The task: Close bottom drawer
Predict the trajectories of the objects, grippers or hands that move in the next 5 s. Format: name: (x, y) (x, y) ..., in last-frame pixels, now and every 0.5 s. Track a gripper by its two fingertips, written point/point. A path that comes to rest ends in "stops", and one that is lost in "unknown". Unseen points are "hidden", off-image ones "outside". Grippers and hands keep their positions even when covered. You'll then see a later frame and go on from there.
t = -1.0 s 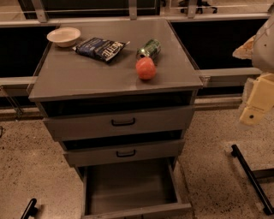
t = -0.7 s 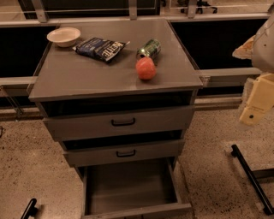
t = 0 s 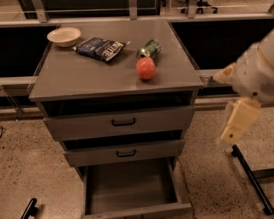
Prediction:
white gripper with yellow fingers: (214, 78)/(222, 146) (193, 112)/(194, 176) (180, 126)/(177, 188) (171, 130)/(167, 191) (152, 150)/(149, 205) (151, 156)/(149, 210) (150, 163)/(150, 214) (149, 170)/(150, 217) (149, 174)/(149, 217) (149, 191)/(149, 216) (149, 209)/(149, 212)

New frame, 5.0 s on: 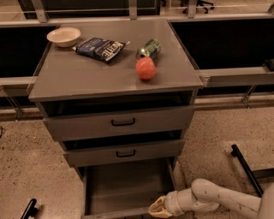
grey drawer with black handle: (132, 190) (132, 190) (132, 190) (132, 190) (132, 190) (131, 190) (131, 189) (130, 188) (129, 185) (129, 182) (128, 180)
white gripper with yellow fingers: (149, 209)/(149, 212) (153, 212)/(153, 215) (158, 215)/(158, 217) (157, 215)/(157, 217) (156, 216)/(156, 217) (155, 215)/(155, 217) (152, 213)/(153, 216) (150, 208)/(151, 211) (149, 200)/(149, 203) (150, 195)/(150, 198) (150, 191)/(150, 194)

